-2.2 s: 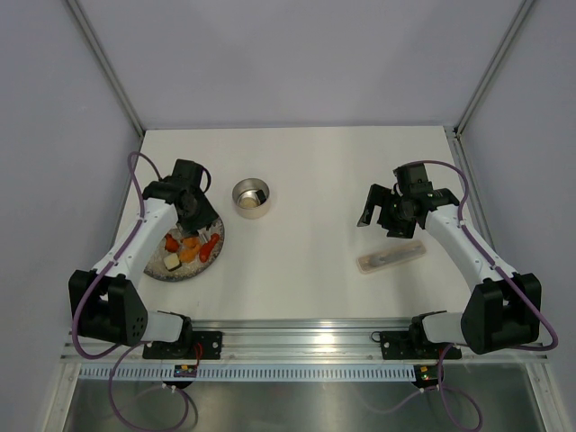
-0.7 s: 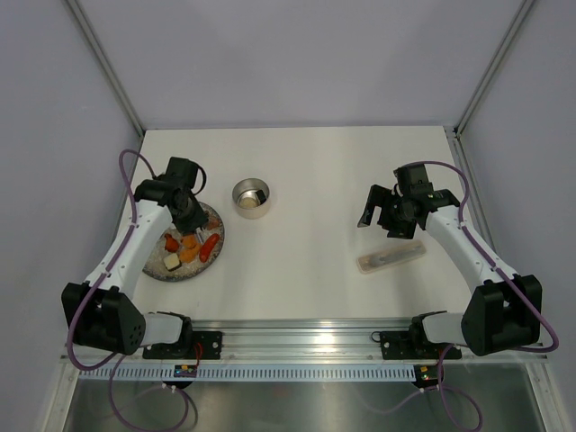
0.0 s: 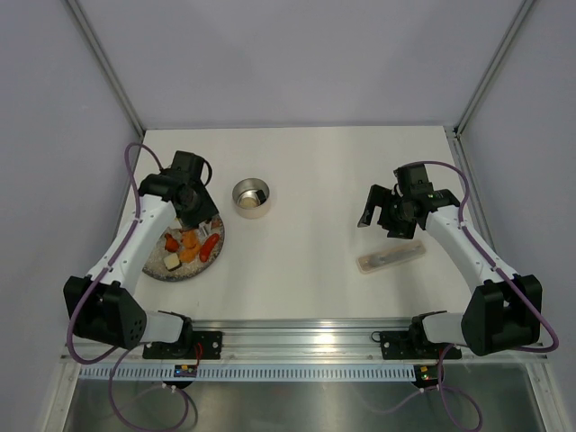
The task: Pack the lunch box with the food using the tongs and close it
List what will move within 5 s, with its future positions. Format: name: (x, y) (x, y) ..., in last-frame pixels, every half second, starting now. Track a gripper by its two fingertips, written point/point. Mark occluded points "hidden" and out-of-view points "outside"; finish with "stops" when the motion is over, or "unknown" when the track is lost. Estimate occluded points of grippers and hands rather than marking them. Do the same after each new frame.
metal tongs: (204, 226) (206, 228) (208, 235) (208, 238) (209, 240) (206, 238) (202, 234) (202, 221) (227, 206) (241, 200) (244, 199)
reddish-brown meat piece: (212, 222) (212, 222) hidden hidden hidden hidden hidden hidden (240, 187) (247, 187) (249, 191)
robot's left gripper: (199, 225)/(213, 218) (202, 230)/(216, 222) (203, 236)/(217, 229) (202, 238)/(217, 230) (206, 240)/(217, 234) (203, 239)/(212, 234) (197, 236)/(206, 231) (199, 221)/(208, 217) (226, 208)/(235, 204) (239, 204)/(248, 201) (239, 206)/(250, 201)

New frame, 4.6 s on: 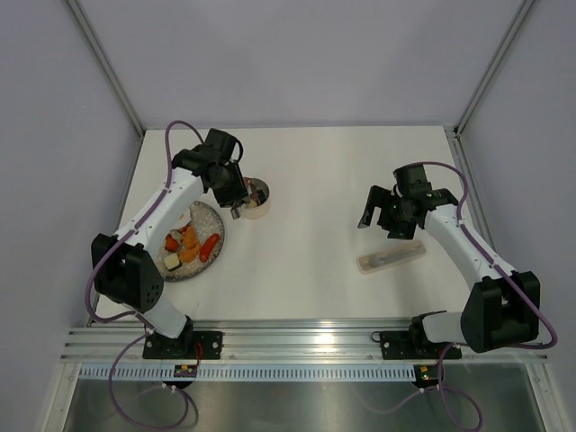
metal tongs: (243, 199) (244, 199) (244, 198) (267, 200) (295, 212) (306, 224) (312, 237) (315, 245) stops
round green lid: hidden hidden hidden (402, 201) (402, 201) (402, 201) (402, 201) (402, 201) (402, 201) (400, 198) (388, 190)
robot's left gripper: (240, 204)/(248, 201) (238, 206)/(251, 201) (236, 204)/(251, 198) (259, 203)/(272, 201) (290, 217)/(303, 219) (299, 226)/(311, 228) (296, 237)/(318, 244) (288, 227)/(312, 234) (244, 201)/(270, 200) (227, 206)/(253, 201) (222, 197)/(245, 189)
robot's right gripper: (360, 226)/(387, 235) (360, 226)/(388, 235) (361, 225)/(389, 234) (367, 224)/(395, 235) (378, 234)/(407, 247) (379, 234)/(408, 248) (378, 236)/(407, 250) (381, 219)/(407, 234) (406, 208)/(422, 224) (410, 207)/(413, 211) (411, 204)/(411, 204)

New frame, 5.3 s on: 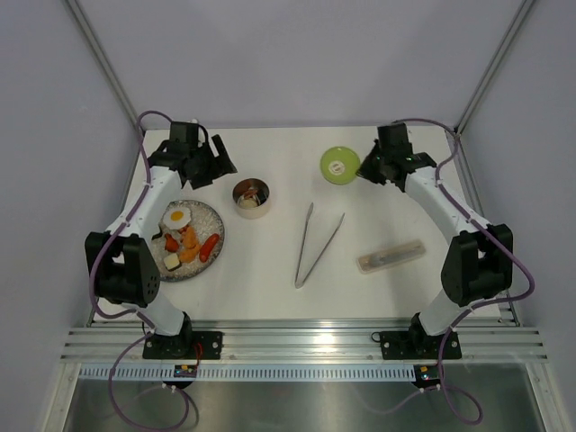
round green lid: (340, 166) (272, 183) (253, 190) (250, 192) stops
robot's left gripper: (212, 181)/(235, 170) (197, 196)/(217, 181) (196, 196)/(216, 182) (197, 198)/(217, 183) (206, 196)/(226, 186) (231, 188)/(252, 186) (237, 181)/(257, 180) (240, 196)/(258, 195) (240, 183)/(259, 183) (244, 192)/(263, 191) (242, 177)/(262, 177)
robot's right gripper: (360, 173)/(360, 173) (285, 183)/(285, 183) (270, 189)/(270, 189) (269, 192)/(269, 192) (262, 189)/(277, 192) (334, 173)/(350, 179) (336, 183)/(353, 189) (337, 189)/(354, 195) (339, 187)/(356, 193) (340, 193)/(357, 200) (341, 193)/(358, 199)

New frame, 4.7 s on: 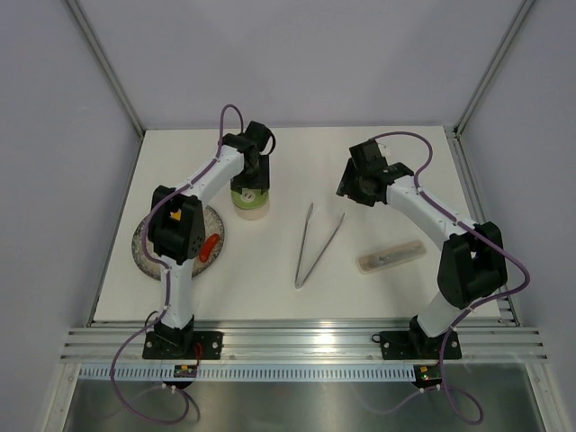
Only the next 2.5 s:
robot's left gripper: (243, 192)/(262, 192) (242, 180)/(262, 180) (244, 198)/(262, 196) (239, 189)/(258, 188) (239, 200)/(257, 197) (218, 176)/(249, 172)
robot's right gripper: (340, 193)/(357, 200) (341, 192)/(359, 199) (341, 192)/(359, 199) (342, 193)/(359, 200) (343, 196)/(361, 202) (358, 181)/(389, 191)

